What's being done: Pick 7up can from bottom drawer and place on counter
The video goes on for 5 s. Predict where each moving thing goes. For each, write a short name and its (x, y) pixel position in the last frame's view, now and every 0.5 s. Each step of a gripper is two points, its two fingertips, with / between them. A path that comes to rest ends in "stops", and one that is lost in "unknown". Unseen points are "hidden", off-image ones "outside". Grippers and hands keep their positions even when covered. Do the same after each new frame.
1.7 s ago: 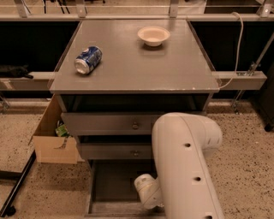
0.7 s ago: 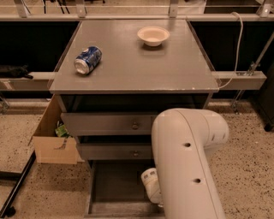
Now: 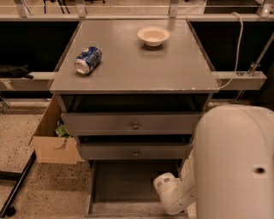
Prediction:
green and silver 7up can: hidden (193, 198) (204, 204) (216, 210) hidden (247, 217) (250, 210) (252, 199) (253, 195) (243, 192) (227, 161)
robot gripper: (165, 190)/(179, 192) (180, 193)/(195, 197) (196, 201)/(211, 206) (212, 210)/(228, 215) (229, 217)/(245, 217) (234, 217)/(251, 217) (237, 206)/(256, 211) (240, 192)/(258, 201) (240, 187)/(259, 198) (230, 183)/(249, 194) (216, 152)/(234, 163)

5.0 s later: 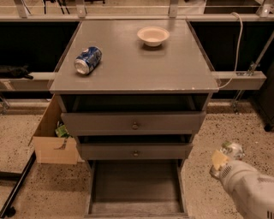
green and silver 7up can: (227, 161) (224, 145) (218, 133) (207, 117) (191, 78) (189, 80) (175, 73) (153, 52) (147, 43) (141, 44) (136, 48)
robot gripper: (216, 152)/(234, 163) (213, 136)/(231, 148) (208, 124)/(226, 136) (196, 107)/(214, 119) (179, 69)/(197, 80) (177, 70)/(196, 82) (164, 63)/(182, 75) (143, 43)/(159, 54) (137, 34)/(154, 45) (130, 37)/(147, 47) (126, 41)/(142, 50)

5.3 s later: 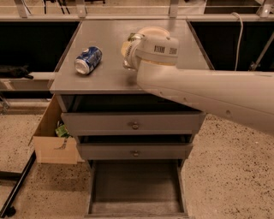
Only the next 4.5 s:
green and silver 7up can: (134, 51) (135, 50) (135, 47) (135, 47) (135, 47) (135, 47) (139, 53) (143, 59) stops
robot gripper: (124, 44)/(140, 53) (124, 43)/(141, 52) (125, 40)/(141, 48) (125, 40)/(141, 48) (125, 40)/(141, 48) (124, 40)/(141, 48) (120, 39)/(150, 46) (115, 39)/(157, 45) (112, 45)/(157, 48) (110, 49)/(156, 50)

